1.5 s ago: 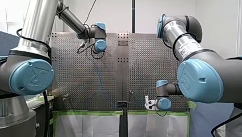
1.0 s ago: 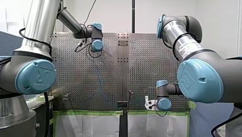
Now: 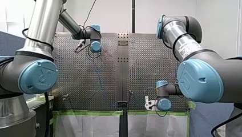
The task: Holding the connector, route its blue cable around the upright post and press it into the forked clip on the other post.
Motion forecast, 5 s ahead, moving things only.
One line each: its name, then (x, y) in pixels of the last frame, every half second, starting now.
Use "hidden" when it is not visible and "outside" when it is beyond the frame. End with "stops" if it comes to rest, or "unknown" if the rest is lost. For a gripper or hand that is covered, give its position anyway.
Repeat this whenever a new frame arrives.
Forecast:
robot's left gripper: (94, 49) (94, 57) (95, 63) (95, 66) (96, 74) (97, 78) (98, 88) (103, 89) (103, 89) (103, 94) (105, 98)

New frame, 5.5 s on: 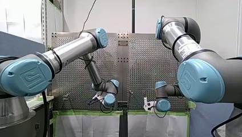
robot's left gripper: (108, 106) (115, 107) (119, 107) (119, 106) (120, 104) (119, 104) (118, 104) (118, 104) (120, 103) (125, 103) (126, 102)
robot's right gripper: (156, 106) (154, 106) (151, 105) (149, 105) (146, 104) (144, 104) (144, 104) (145, 104) (151, 105) (153, 104) (155, 103)

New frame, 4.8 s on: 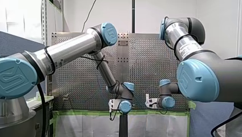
robot's left gripper: (126, 103) (126, 102) (125, 99) (125, 97) (125, 96) (125, 95) (124, 94) (124, 93) (125, 95) (128, 97) (127, 94)
robot's right gripper: (154, 104) (155, 103) (155, 102) (155, 98) (154, 96) (154, 95) (154, 94) stops

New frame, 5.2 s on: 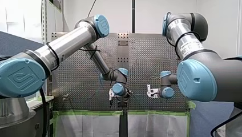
robot's left gripper: (128, 94) (128, 96) (128, 96) (129, 96) (132, 93) (131, 94) (130, 95) (129, 95) (131, 92) (129, 85) (124, 79)

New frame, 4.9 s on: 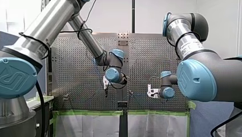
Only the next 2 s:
robot's left gripper: (125, 80) (121, 76) (118, 70) (113, 66) (109, 67)

